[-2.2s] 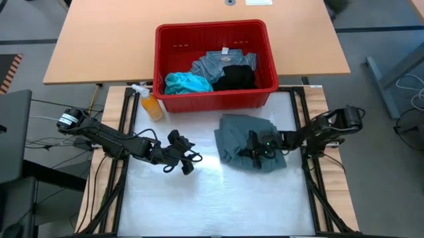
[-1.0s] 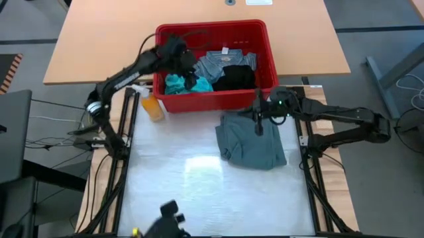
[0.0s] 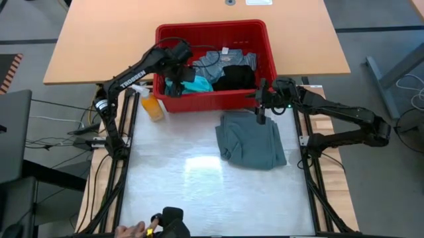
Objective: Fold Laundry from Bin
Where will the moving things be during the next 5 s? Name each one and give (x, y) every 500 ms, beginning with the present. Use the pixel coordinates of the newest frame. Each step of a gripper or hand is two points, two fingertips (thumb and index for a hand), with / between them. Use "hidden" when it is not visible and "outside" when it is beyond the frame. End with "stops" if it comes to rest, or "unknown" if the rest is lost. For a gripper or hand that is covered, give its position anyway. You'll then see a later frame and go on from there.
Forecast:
turquoise shorts: (187, 85) (187, 85) (203, 61) (208, 154) (189, 175) (189, 172) (189, 168) (195, 166) (197, 165) (197, 165) (200, 157)
human hand: (142, 223)/(157, 219) (150, 218)/(163, 218) outside outside outside outside outside outside outside outside outside
robot's left gripper: (184, 79)/(183, 87) (190, 74)/(190, 74) (195, 53)/(195, 53) (191, 112)/(191, 112) (194, 139)/(194, 139) (188, 130)/(188, 133) (176, 134)/(176, 142) (173, 151)/(175, 159) (171, 154)/(174, 162) (164, 157)/(167, 164) (174, 153)/(174, 153)
robot's right gripper: (243, 108)/(244, 97) (241, 117)/(242, 106) (240, 123)/(239, 111) (247, 164)/(241, 151) (233, 185)/(228, 172) (206, 186)/(203, 175) (207, 175)/(207, 173) (220, 170)/(220, 170) (221, 167)/(220, 167) (221, 167)/(221, 167) (225, 166)/(225, 166)

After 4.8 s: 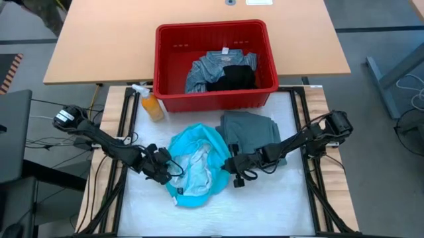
turquoise shorts: (197, 165) (204, 145) (210, 128) (210, 128) (210, 130) (210, 140) (209, 150) (207, 157) (205, 158) (202, 159) (204, 164)
robot's left gripper: (170, 163)/(170, 164) (171, 129)/(171, 129) (167, 100)/(167, 100) (179, 81)/(179, 81) (178, 112)/(178, 112) (171, 111)/(171, 111) (164, 106)/(164, 106) (173, 182)/(173, 182) (166, 186)/(166, 186) (155, 174)/(155, 174) (161, 174)/(161, 174)
robot's right gripper: (221, 169)/(221, 168) (238, 149)/(238, 148) (254, 117)/(254, 116) (245, 102)/(245, 100) (243, 120)/(243, 119) (241, 122)/(241, 121) (232, 132)/(232, 131) (237, 192)/(236, 191) (239, 198)/(239, 197) (235, 197)/(234, 196) (238, 214)/(236, 207)

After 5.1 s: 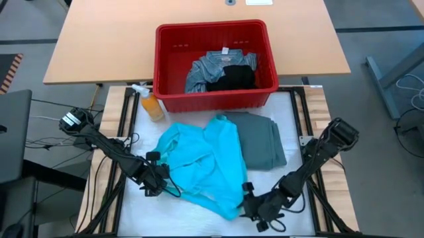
robot's left gripper: (161, 175)/(161, 175) (163, 174)/(163, 174) (162, 175)/(162, 175) (162, 176)/(162, 176) (165, 179)/(165, 179) (165, 185)/(163, 190) (162, 184)/(157, 195) (157, 188)/(152, 198) (162, 190)/(159, 197) (155, 191)/(155, 192) (154, 199)/(154, 199)
robot's right gripper: (240, 218)/(237, 208) (242, 228)/(236, 216) (231, 222)/(226, 211) (236, 222)/(231, 211) (237, 219)/(234, 214) (240, 216)/(239, 215) (239, 213)/(239, 212) (238, 213)/(238, 211) (238, 212)/(237, 211) (239, 209)/(239, 208) (250, 221)/(249, 220)

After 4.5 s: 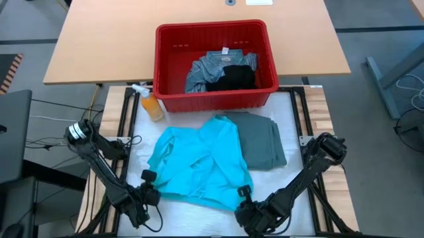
turquoise shorts: (202, 164) (200, 170) (198, 176) (200, 153) (203, 152) (204, 180) (207, 164) (207, 173) (205, 182) (207, 177) (213, 135)
robot's left gripper: (155, 191)/(155, 192) (154, 199)/(154, 199) (158, 163)/(158, 163) (155, 113)/(155, 113) (155, 161)/(155, 161) (168, 177)/(168, 177) (170, 119)/(170, 119) (169, 138)/(169, 138) (162, 185)/(162, 185) (171, 169)/(171, 169) (172, 91)/(172, 91)
robot's right gripper: (239, 209)/(239, 208) (250, 221)/(249, 220) (250, 180)/(249, 179) (239, 127)/(239, 125) (235, 202)/(235, 200) (250, 231)/(249, 229) (246, 146)/(246, 145) (247, 176)/(247, 175) (242, 229)/(241, 228) (240, 203)/(240, 202) (267, 110)/(267, 108)

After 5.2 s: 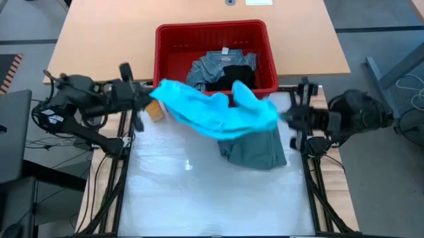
turquoise shorts: (217, 112) (219, 154) (215, 163) (212, 162) (211, 160) (210, 159) (209, 159) (209, 159) (207, 159) (203, 160) (201, 161)
robot's left gripper: (168, 94)/(168, 94) (168, 172)/(168, 172) (165, 193)/(165, 196) (152, 181)/(151, 190) (152, 179)/(152, 189) (200, 183)/(200, 194) (219, 191)/(218, 201) (220, 188)/(220, 194) (217, 199)/(217, 199) (206, 210)/(206, 210) (203, 212)/(203, 212)
robot's right gripper: (271, 125)/(271, 123) (254, 208)/(254, 206) (237, 218)/(237, 217) (234, 216)/(233, 215) (226, 207)/(226, 206) (217, 194)/(217, 193) (217, 191)/(217, 189) (217, 191)/(217, 189) (222, 194)/(220, 187) (261, 166)/(257, 155) (263, 162)/(258, 152)

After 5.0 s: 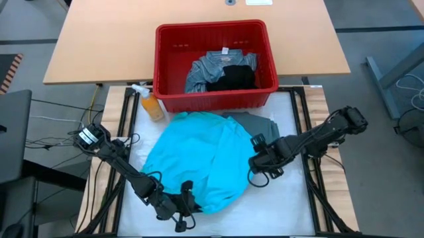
turquoise shorts: (201, 161) (201, 161) (198, 161) (193, 173) (187, 176) (181, 169) (181, 162) (179, 160) stops
robot's left gripper: (203, 212)/(203, 212) (203, 211)/(203, 211) (198, 213)/(198, 213) (176, 223)/(176, 223) (151, 231)/(151, 231) (149, 201)/(149, 201) (149, 168)/(149, 168) (135, 159)/(135, 159) (128, 160)/(128, 160) (120, 160)/(122, 163) (126, 161)/(128, 164)
robot's right gripper: (263, 162)/(258, 152) (261, 160)/(256, 152) (259, 157)/(257, 155) (249, 179)/(249, 178) (232, 196)/(232, 195) (208, 139)/(208, 138) (200, 129)/(200, 128) (198, 123)/(198, 123) (198, 122)/(198, 120) (198, 116)/(198, 110) (198, 114)/(198, 105)

